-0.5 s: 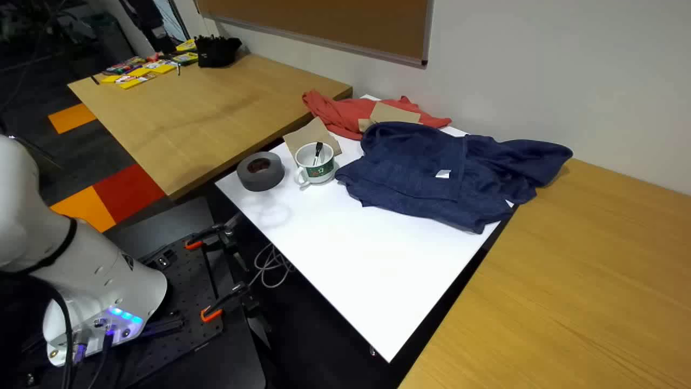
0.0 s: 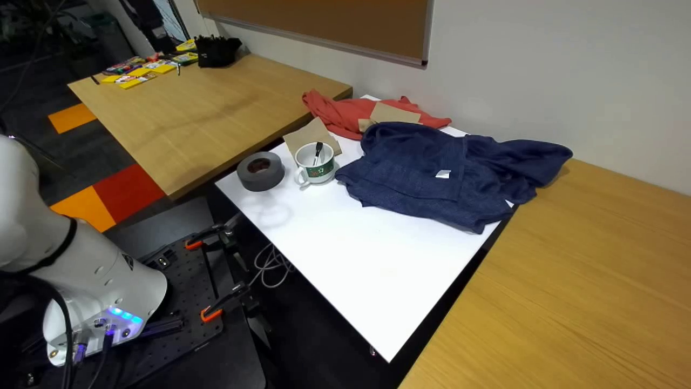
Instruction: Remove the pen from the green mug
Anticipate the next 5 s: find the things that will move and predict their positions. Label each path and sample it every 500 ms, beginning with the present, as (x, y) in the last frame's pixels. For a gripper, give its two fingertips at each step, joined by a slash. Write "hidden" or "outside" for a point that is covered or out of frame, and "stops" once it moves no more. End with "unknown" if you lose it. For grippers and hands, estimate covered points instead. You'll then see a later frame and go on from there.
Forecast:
gripper: (173, 52)/(164, 50) (203, 59)/(190, 56) (248, 84)/(228, 80) (271, 108)/(249, 104) (286, 126)/(263, 121) (288, 127)/(265, 122) (301, 141)/(278, 136) (312, 145)/(297, 142) (315, 151)/(302, 149) (319, 156)/(307, 153) (318, 160)/(313, 159)

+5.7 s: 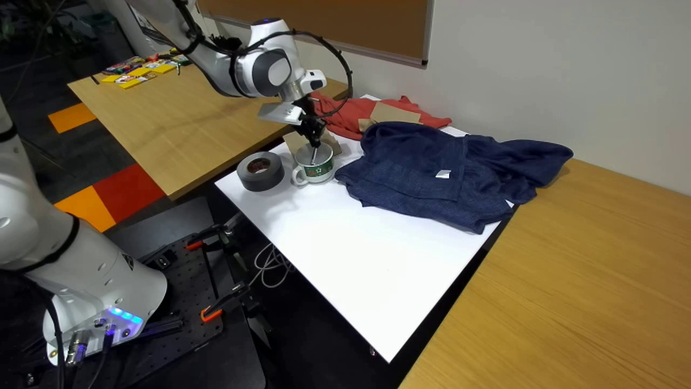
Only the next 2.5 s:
white pen with black cap: (315, 151) (313, 139) (308, 151) (304, 174) (302, 194) (306, 208)
gripper: (319, 146)/(316, 145) (318, 127)/(315, 127) (312, 144)/(310, 143) (307, 173)/(305, 171) (304, 190)/(303, 188) (304, 199)/(302, 193)

